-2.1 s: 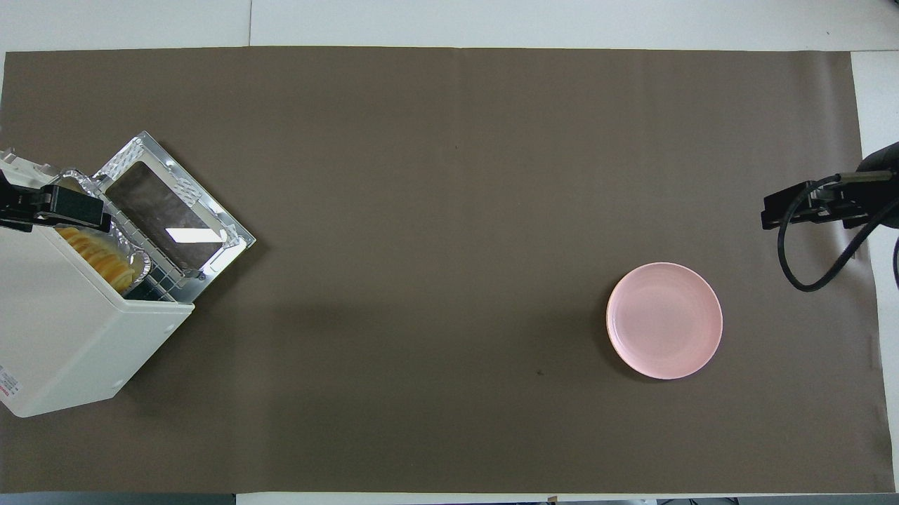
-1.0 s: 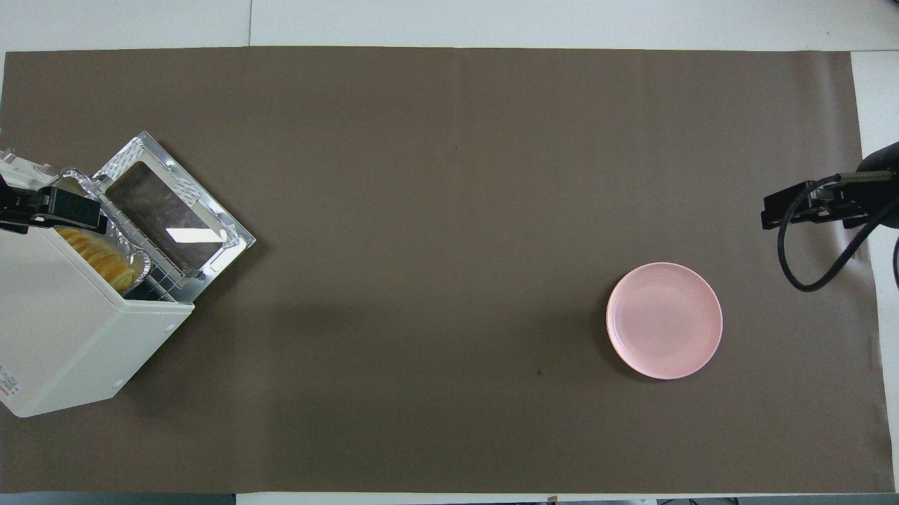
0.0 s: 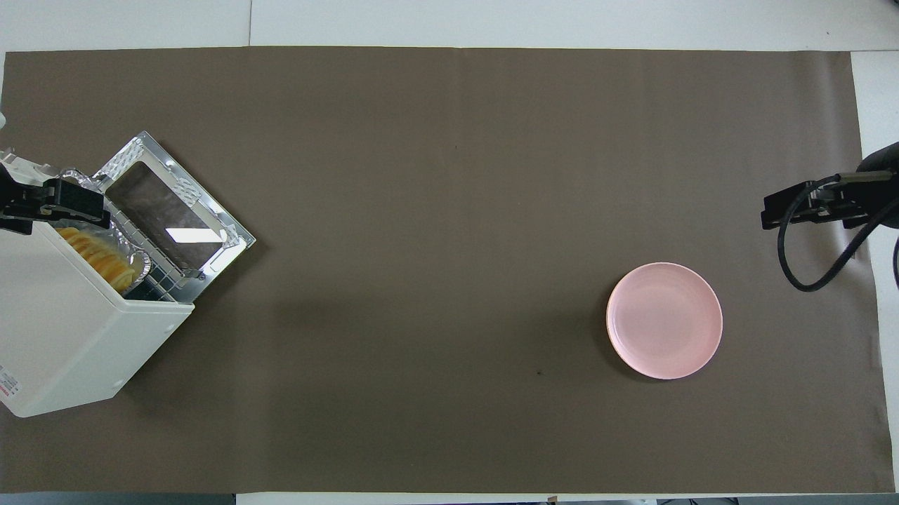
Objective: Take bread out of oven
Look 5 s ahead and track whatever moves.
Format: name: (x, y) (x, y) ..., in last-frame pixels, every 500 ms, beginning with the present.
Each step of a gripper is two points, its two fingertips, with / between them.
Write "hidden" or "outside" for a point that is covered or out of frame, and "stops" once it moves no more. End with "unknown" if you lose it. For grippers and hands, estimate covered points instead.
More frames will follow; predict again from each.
aluminium foil tray: (86, 236) (86, 236) (86, 236) (86, 236) (86, 236) (86, 235) (90, 233) (115, 217) (233, 204) (344, 210) (401, 219)
golden ridged bread loaf: (93, 257) (93, 257) (93, 257) (93, 257) (93, 257) (93, 256) (97, 253) (119, 234) (202, 213) hidden (390, 231)
robot's left gripper: (99, 216)/(28, 223) (169, 160)/(102, 177) (168, 161)/(105, 181) (153, 186)/(95, 211) (152, 199)/(99, 228) (159, 204)/(112, 233) (130, 226)/(126, 228) (150, 200)/(149, 200) (265, 176)/(265, 177) (380, 201)/(379, 201) (432, 230)/(431, 230)

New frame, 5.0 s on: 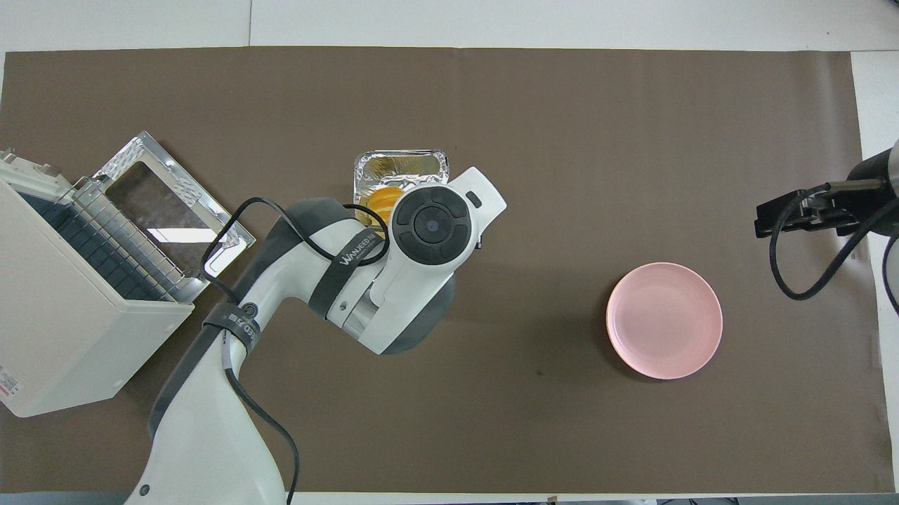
aluminium foil tray: (400, 217) (430, 253) (441, 260) (441, 260) (441, 260) (441, 260) (441, 260) (441, 260) (441, 260) (442, 260) (448, 259)
golden ridged bread loaf: (389, 230) (420, 262) (433, 267) stops
robot's left gripper: (430, 228)/(429, 228) (457, 260)/(456, 260) (468, 264)/(465, 263) (484, 243)/(440, 242) (381, 171)/(319, 176) (189, 169)/(116, 169) (111, 197)/(39, 206) (89, 226)/(12, 224) (79, 232)/(2, 230) (76, 238)/outside (77, 239)/(0, 237)
robot's right gripper: (837, 226)/(761, 229) (827, 222)/(754, 222) (824, 221)/(752, 221) (821, 223)/(750, 223) (748, 210)/(679, 215) (573, 244)/(513, 245) (542, 276)/(487, 274) (515, 272)/(463, 267) (513, 269)/(468, 264) (509, 272)/(467, 267) (492, 274)/(483, 273)

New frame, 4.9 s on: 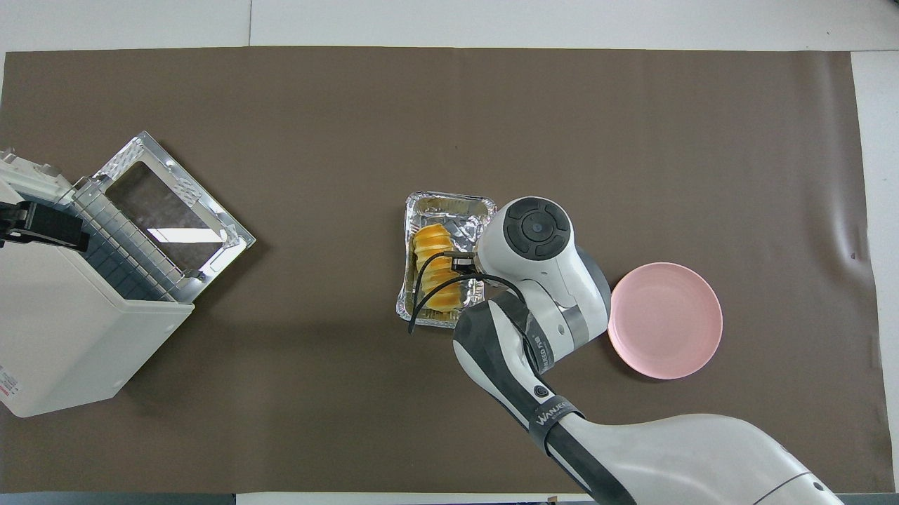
aluminium foil tray: (447, 260) (456, 254) (530, 214) (614, 197) (664, 199) stops
golden ridged bread loaf: (437, 267) (447, 261) (518, 226) (603, 211) (650, 213) stops
robot's right gripper: (496, 274)/(479, 273) (492, 268)/(491, 268) (569, 221)/(568, 221) (648, 202)/(647, 202) (700, 205)/(699, 206) (697, 210)/(696, 210) (712, 198)/(684, 201) (671, 194)/(624, 202) (670, 199)/(626, 215) (672, 198)/(630, 216) (672, 205)/(633, 221)

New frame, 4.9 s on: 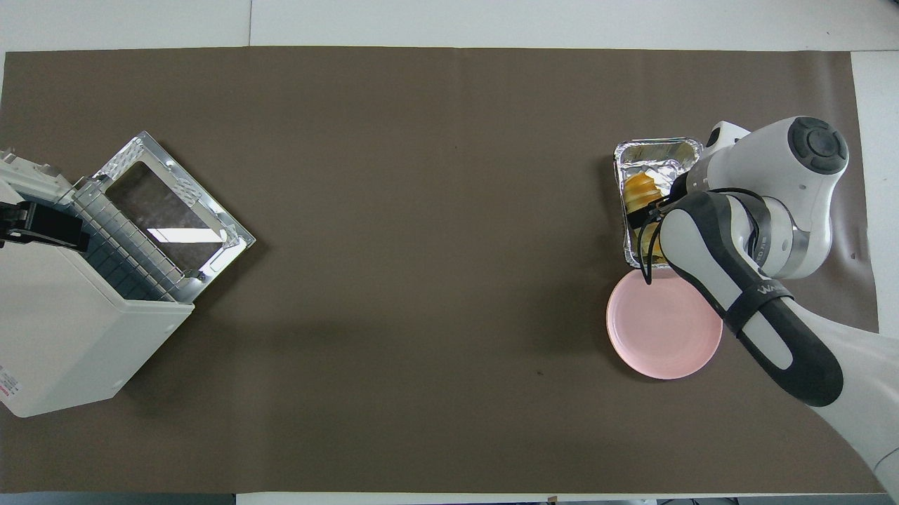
golden ridged bread loaf: (650, 215) (652, 214) (666, 227) (704, 292) (701, 332) (674, 329) (656, 319) (649, 321) stops
robot's right gripper: (674, 203)/(633, 221) (658, 211)/(641, 218) (669, 214)/(663, 217) (707, 286)/(702, 287) (703, 333)/(698, 333) (675, 327)/(669, 328) (661, 318)/(654, 319) (684, 308)/(643, 315) (739, 260)/(681, 272) (833, 233)/(760, 247) (845, 237)/(771, 247)

